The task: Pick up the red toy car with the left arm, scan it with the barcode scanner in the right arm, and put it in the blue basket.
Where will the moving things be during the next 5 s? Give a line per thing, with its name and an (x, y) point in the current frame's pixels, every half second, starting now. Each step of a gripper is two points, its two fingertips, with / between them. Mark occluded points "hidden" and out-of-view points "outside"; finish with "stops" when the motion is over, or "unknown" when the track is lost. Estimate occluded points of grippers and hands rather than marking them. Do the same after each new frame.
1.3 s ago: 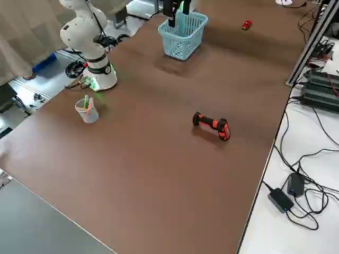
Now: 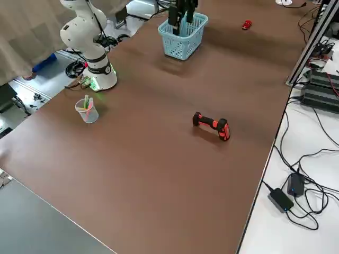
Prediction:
robot's left gripper: outside outside outside (254, 7)/(248, 3) (254, 14)/(245, 9) (255, 18)/(245, 15) (253, 23)/(243, 20) (252, 24)/(243, 20) (250, 25)/(243, 22) (250, 26)/(245, 24) (254, 23)/(248, 21)
robot's right gripper: (178, 36)/(190, 24) (192, 70)/(202, 58) (203, 95)/(212, 83) (206, 121)/(214, 109) (210, 128)/(217, 116) (211, 129)/(215, 122) (212, 129)/(215, 123) (212, 128)/(214, 124) (211, 128)/(215, 122) (211, 128)/(217, 119) (212, 126)/(214, 122)

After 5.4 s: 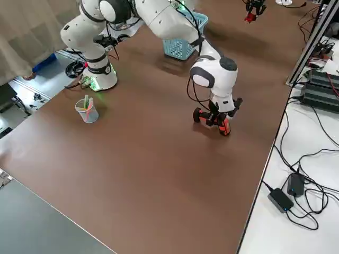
red toy car: (250, 18) (249, 9) (248, 4) hidden hidden hidden hidden hidden hidden hidden (194, 16)
black and orange barcode scanner: (213, 121) (216, 96) (218, 68) (219, 37) (222, 16) (221, 12) (220, 9) (221, 10) (219, 21) (215, 38) (211, 55)
robot's left gripper: (254, 20)/(249, 18) (256, 9)/(250, 7) (253, 5)/(246, 3) (247, 6)/(240, 4) (244, 11)/(237, 9) (245, 10)/(238, 8) (244, 11)/(236, 9) (243, 11)/(236, 8) (242, 11)/(235, 9) (227, 13)/(220, 10) (203, 16)/(197, 13)
robot's right gripper: (211, 125)/(214, 121) (214, 106)/(216, 103) (216, 66)/(219, 62) (216, 38)/(219, 33) (220, 16)/(222, 10) (216, 12)/(218, 6) (217, 10)/(219, 4) (218, 12)/(220, 6) (215, 15)/(217, 9) (214, 29)/(217, 23) (209, 59)/(212, 54)

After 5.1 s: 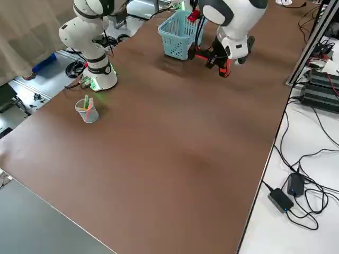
red toy car: (194, 16) (190, 21) (186, 26) (183, 30) hidden hidden hidden hidden hidden hidden hidden
black and orange barcode scanner: (210, 59) (208, 75) (206, 90) (203, 104) (201, 110) (199, 115) (199, 119) (199, 123) stops
robot's left gripper: (200, 19)/(194, 15) (193, 26)/(187, 22) (189, 29)/(184, 26) (188, 33)/(183, 29) (188, 36)/(183, 33) (189, 37)/(183, 34) (189, 40)/(183, 37) (192, 39)/(182, 34) (193, 37)/(183, 31) (203, 21)/(192, 15) (223, 1)/outside
robot's right gripper: (209, 65)/(211, 60) (210, 82)/(213, 77) (210, 103)/(213, 99) (200, 109)/(203, 104) (198, 114)/(200, 109) (198, 120)/(200, 116) (198, 127)/(200, 123) (197, 129)/(198, 126) (198, 132)/(203, 122) (201, 126)/(208, 113) (206, 114)/(214, 101)

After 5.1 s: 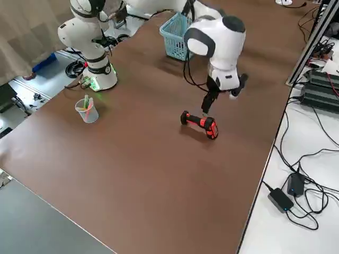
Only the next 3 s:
robot's right gripper: (206, 111)/(215, 98) (204, 88)/(213, 76) (199, 66)/(209, 54) (184, 42)/(196, 32) (168, 37)/(180, 25) (167, 32)/(179, 21) (167, 33)/(178, 21)

